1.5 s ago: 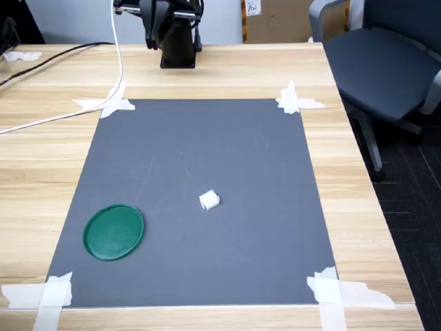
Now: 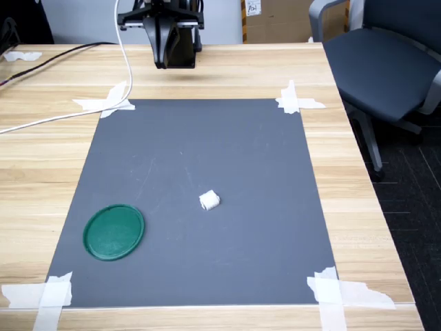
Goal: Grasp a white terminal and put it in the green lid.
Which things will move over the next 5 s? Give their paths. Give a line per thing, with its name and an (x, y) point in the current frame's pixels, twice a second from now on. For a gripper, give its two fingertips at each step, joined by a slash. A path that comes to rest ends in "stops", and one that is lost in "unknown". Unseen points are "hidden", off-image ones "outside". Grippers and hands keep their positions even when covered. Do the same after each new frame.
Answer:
gripper: (163, 68)/(163, 68) (168, 73)/(168, 73) (164, 84)/(164, 84) (173, 98)/(173, 98) (160, 105)/(160, 105) (200, 113)/(200, 113) (205, 134)/(205, 134) (218, 146)/(193, 163) (210, 160)/(180, 184) (213, 168)/(187, 195) (215, 178)/(194, 206)

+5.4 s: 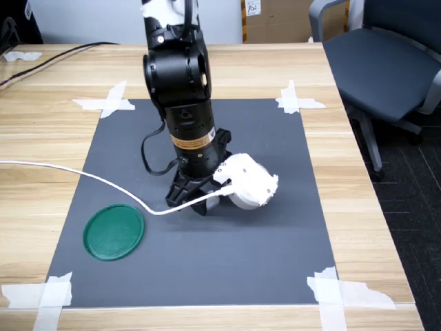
white terminal block: (209, 200) (167, 189) (124, 179) (81, 168) (72, 194) hidden hidden hidden (111, 226) stops
gripper: (220, 184)/(200, 213) (218, 193)/(206, 209) (188, 178)/(168, 193) (97, 166)/(70, 176) (87, 191)/(61, 202) (115, 211)/(91, 224) (118, 216)/(95, 229) (124, 213)/(89, 233) (90, 216)/(66, 224) (27, 98)/(27, 98) (108, 6)/(108, 6)

